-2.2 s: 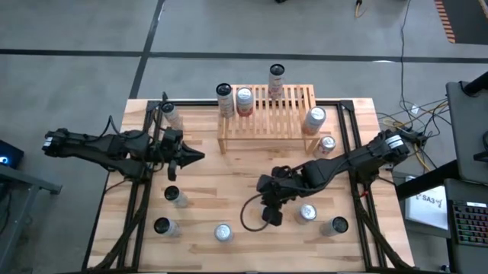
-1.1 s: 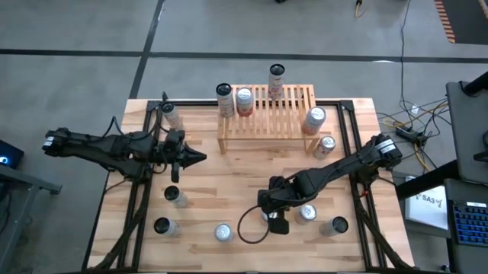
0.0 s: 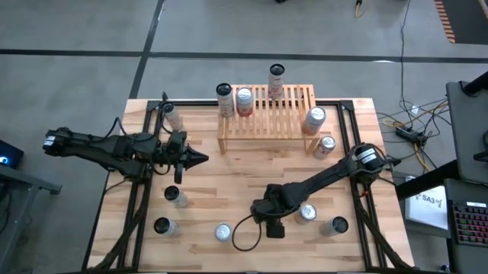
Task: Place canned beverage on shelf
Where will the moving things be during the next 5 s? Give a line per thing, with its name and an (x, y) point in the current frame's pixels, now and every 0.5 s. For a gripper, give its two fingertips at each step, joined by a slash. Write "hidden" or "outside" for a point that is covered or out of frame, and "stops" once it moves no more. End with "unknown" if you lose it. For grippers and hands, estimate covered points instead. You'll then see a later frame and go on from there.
silver and red soda can: hidden hidden hidden (259, 187) (266, 147) (278, 122) (284, 110) (291, 102) (296, 95) stops
robot's left gripper: (209, 159)/(209, 159) (211, 160)/(211, 160) (211, 160)/(211, 160) (211, 158)/(211, 158) (210, 158)/(210, 158) (210, 158)/(210, 158) (210, 155)/(210, 155) (210, 148)/(210, 148) (206, 128)/(206, 128) (202, 118)/(202, 118) (202, 118)/(202, 118)
robot's right gripper: (269, 223)/(269, 208) (268, 223)/(270, 208) (265, 220)/(270, 206) (249, 197)/(255, 183) (261, 149)/(269, 135) (276, 131)/(284, 119) (281, 122)/(288, 109) (288, 113)/(292, 100) (295, 102)/(299, 90) (293, 103)/(299, 91) (293, 105)/(300, 95)

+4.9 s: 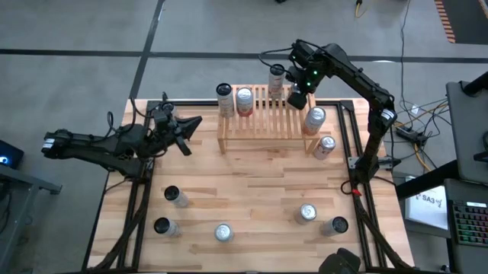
robot's left gripper: (202, 118)/(202, 118) (202, 118)/(202, 118) (202, 118)/(202, 118) (202, 118)/(202, 118) (202, 117)/(202, 117) (200, 114)/(200, 114) (205, 110)/(205, 110) (203, 107)/(203, 107) stops
robot's right gripper: (293, 104)/(300, 94) (293, 106)/(300, 96) (291, 105)/(300, 95) (289, 105)/(298, 96) (288, 103)/(297, 93) (287, 91)/(297, 81) (302, 71)/(310, 65) (305, 82)/(305, 82) (302, 90)/(302, 90) (301, 91)/(301, 91) (304, 86)/(305, 86)

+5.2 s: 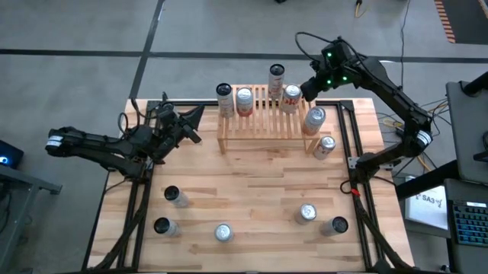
robot's left gripper: (204, 106)/(204, 106) (203, 107)/(203, 107) (189, 106)/(189, 106) (197, 107)/(197, 107) (202, 110)/(202, 110) (204, 110)/(204, 110) stops

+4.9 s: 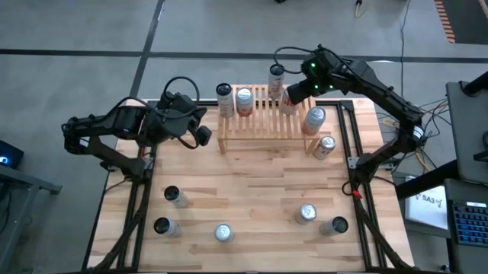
robot's left gripper: (206, 109)/(206, 109) (207, 109)/(207, 109) (210, 117)/(210, 117) (209, 144)/(209, 144) (183, 181)/(183, 181) (175, 182)/(175, 182) (169, 183)/(169, 183) (170, 187)/(175, 187) (159, 188)/(176, 190) (162, 190)/(179, 192) (164, 191)/(181, 193)

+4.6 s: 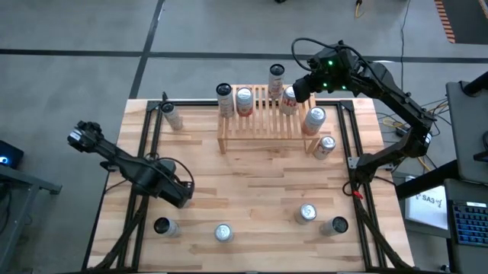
tall white can with black lid: (176, 196) hidden hidden hidden hidden (187, 179) (216, 129) (223, 123) (228, 120) stops
robot's left gripper: (163, 191)/(180, 192) (164, 192)/(181, 193) (167, 192)/(180, 194) (167, 190)/(181, 191) (170, 191)/(185, 192) (178, 173)/(191, 174) (202, 123)/(214, 126) (207, 117)/(220, 121) (212, 116)/(224, 120) (215, 116)/(227, 120) (218, 115)/(230, 119)
robot's right gripper: (296, 82)/(296, 82) (296, 82)/(296, 82) (299, 81)/(299, 81) (300, 81)/(300, 81) (300, 81)/(300, 81) (290, 82)/(290, 82) (272, 97)/(272, 97) (250, 120)/(250, 114) (236, 131)/(236, 113) (226, 131)/(227, 115) (224, 132)/(225, 113)

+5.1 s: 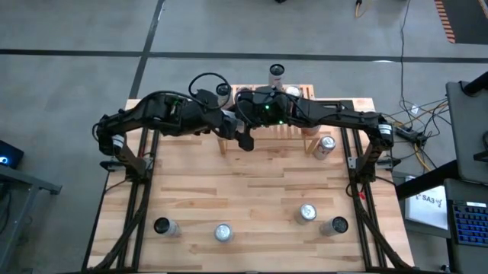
tall white can with black lid: (231, 119) (242, 111) (253, 103) (264, 107) (275, 104) (279, 102) (278, 103) (270, 107) (265, 109) (264, 107) (261, 105)
robot's left gripper: (218, 115)/(231, 119) (220, 114)/(233, 119) (214, 94)/(228, 107) (209, 93)/(220, 112) (233, 107)/(241, 129) (248, 103)/(255, 123) (256, 106)/(263, 125) (262, 109)/(270, 128) (266, 110)/(274, 127) (267, 111)/(273, 123) (263, 107)/(269, 120)
robot's right gripper: (223, 134)/(224, 113) (223, 129)/(224, 116) (243, 113)/(245, 100) (254, 113)/(256, 101) (262, 110)/(260, 97) (267, 106)/(265, 90) (265, 109)/(263, 93) (260, 112)/(259, 97) (251, 116)/(250, 101) (251, 116)/(250, 101) (254, 115)/(254, 96)

